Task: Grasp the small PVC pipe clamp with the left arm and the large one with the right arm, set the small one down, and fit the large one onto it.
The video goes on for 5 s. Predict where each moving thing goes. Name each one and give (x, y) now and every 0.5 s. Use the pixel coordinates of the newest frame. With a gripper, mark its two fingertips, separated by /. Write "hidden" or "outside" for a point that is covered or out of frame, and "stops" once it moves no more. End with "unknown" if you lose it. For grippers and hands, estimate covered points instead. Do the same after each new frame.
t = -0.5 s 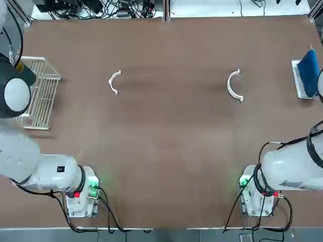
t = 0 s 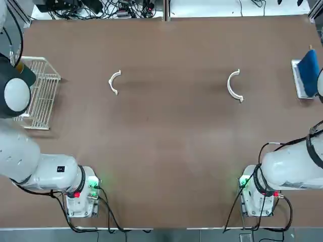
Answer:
small white pipe clamp: (115, 83) (115, 83) (115, 83) (115, 83) (115, 83) (115, 83) (115, 82) (135, 81) (162, 80) (176, 84) (177, 85)
large white pipe clamp: (235, 86) (235, 86) (235, 86) (235, 86) (235, 86) (235, 86) (236, 86) (238, 69) (240, 47) (234, 32) (214, 37)
left gripper: outside outside outside (98, 70)/(110, 69) (105, 79)/(116, 80) (107, 83)/(114, 84) (109, 81)/(112, 82) (130, 80)/(133, 81) (156, 80)/(160, 80) (170, 84)/(174, 85) (169, 85)/(176, 86)
right gripper: (279, 5)/(299, 6) (260, 31)/(278, 32) (241, 57)/(256, 59) (226, 81)/(238, 82) (225, 85)/(234, 86) (227, 86)/(232, 86) (228, 86)/(232, 86) (230, 68)/(234, 68) (232, 47)/(236, 46) (226, 30)/(230, 30) (207, 35)/(211, 34)

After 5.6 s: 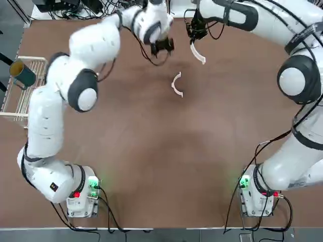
large white pipe clamp: (197, 47) (185, 62) (175, 77) (174, 82) (174, 83) stops
left gripper: (156, 57)/(170, 55) (124, 36)/(140, 34) (91, 19)/(107, 18) (70, 13)/(85, 12) (67, 13)/(83, 12) (64, 12)/(80, 11) stops
right gripper: (190, 44)/(194, 44) (177, 60)/(181, 59) (167, 76)/(171, 76) (166, 81)/(170, 81) (166, 82)/(170, 82) (166, 84)/(170, 84) (166, 80)/(174, 80) (169, 70)/(181, 71) (191, 34)/(207, 38) (229, 12)/(246, 16) (271, 8)/(290, 8)

